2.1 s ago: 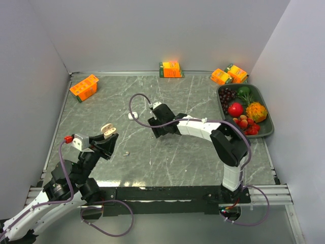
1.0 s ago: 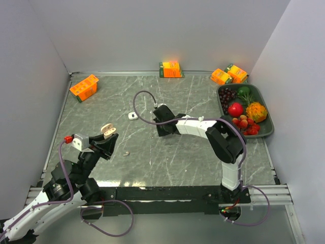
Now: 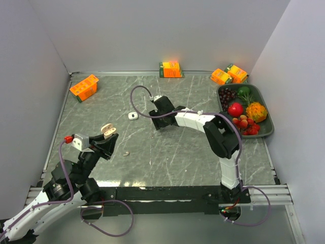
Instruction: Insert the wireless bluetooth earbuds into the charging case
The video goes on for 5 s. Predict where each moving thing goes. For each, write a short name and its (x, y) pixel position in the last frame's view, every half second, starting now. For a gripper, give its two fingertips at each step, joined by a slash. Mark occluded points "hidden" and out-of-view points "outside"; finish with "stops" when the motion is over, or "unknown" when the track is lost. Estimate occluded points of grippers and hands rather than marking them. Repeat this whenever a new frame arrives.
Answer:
robot's right gripper: (156, 126)/(164, 122) (158, 124)/(162, 122) (162, 130)/(164, 129) (162, 134)/(167, 131) (163, 133)/(173, 129) (162, 137)/(170, 133) (166, 134)/(175, 131) (172, 129)/(181, 127) (163, 128)/(171, 125) (162, 133)/(169, 129) (157, 137)/(165, 135)

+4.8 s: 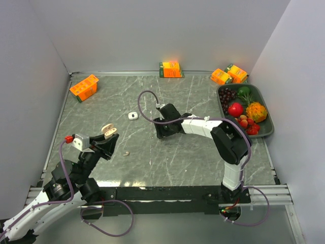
robot's right gripper: (158, 137)/(165, 134) (160, 137)/(167, 135) (160, 137)/(162, 136) (163, 139)/(163, 139) (155, 126)/(162, 125) (163, 134)/(163, 134) (164, 131)/(164, 131) (163, 131)/(163, 131) (161, 133)/(161, 133) (155, 136)/(155, 136) (162, 132)/(162, 132)

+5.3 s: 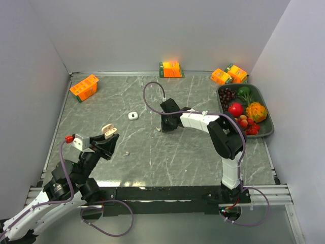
robot's right gripper: (164, 131)/(164, 131) (161, 134)/(161, 134) (157, 133)/(157, 133) (165, 127)/(165, 127) (163, 124)/(170, 123) (157, 125)/(165, 124) (157, 126)/(163, 124) (158, 126)/(163, 124) (158, 126)/(163, 125) (157, 127)/(163, 126) (159, 128)/(163, 128)

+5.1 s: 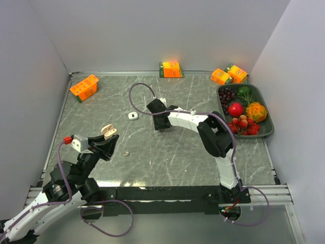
robot's right gripper: (159, 129)/(163, 128) (158, 128)/(163, 127) (158, 128)/(163, 127) (158, 128)/(163, 127) (157, 128)/(163, 127) (158, 124)/(166, 123) (160, 120)/(167, 119) (157, 123)/(164, 121) (156, 127)/(163, 126) (158, 128)/(161, 127) (159, 128)/(162, 128)

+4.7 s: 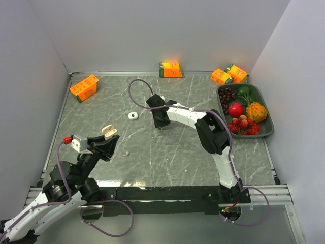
beige charging case: (110, 132) (113, 130) (120, 128) (131, 127) (139, 128) stops
robot's left gripper: (114, 133)/(119, 135) (115, 133)/(119, 135) (125, 129)/(129, 131) (141, 128)/(144, 131) (144, 128)/(147, 132) stops
robot's right gripper: (159, 128)/(161, 127) (162, 131)/(165, 131) (159, 109)/(161, 109) (154, 114)/(157, 112) (141, 127)/(143, 125) (134, 129)/(137, 127) (134, 128)/(136, 125) (132, 128)/(135, 126) (132, 129)/(135, 125) (131, 131)/(137, 125) (136, 126)/(143, 120)

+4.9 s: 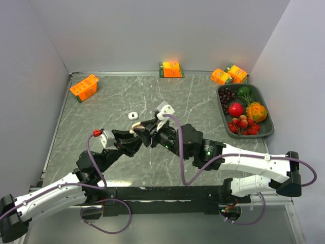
beige charging case: (138, 129) (146, 128) hidden hidden hidden (136, 139) stops
robot's left gripper: (144, 130)/(147, 134) (150, 130)/(154, 134) (153, 142)/(156, 144) (150, 136)/(154, 138) (142, 136)/(146, 138) (139, 134)/(143, 136) (137, 140)/(140, 143) (140, 140)/(143, 143) stops
robot's right gripper: (134, 128)/(140, 122) (140, 121)/(147, 115) (169, 117)/(177, 115) (172, 119)/(180, 117) (179, 124)/(186, 123) (168, 128)/(177, 126) (162, 128)/(170, 126) (146, 136)/(148, 133) (145, 138)/(145, 138) (143, 137)/(143, 137) (141, 134)/(141, 134)

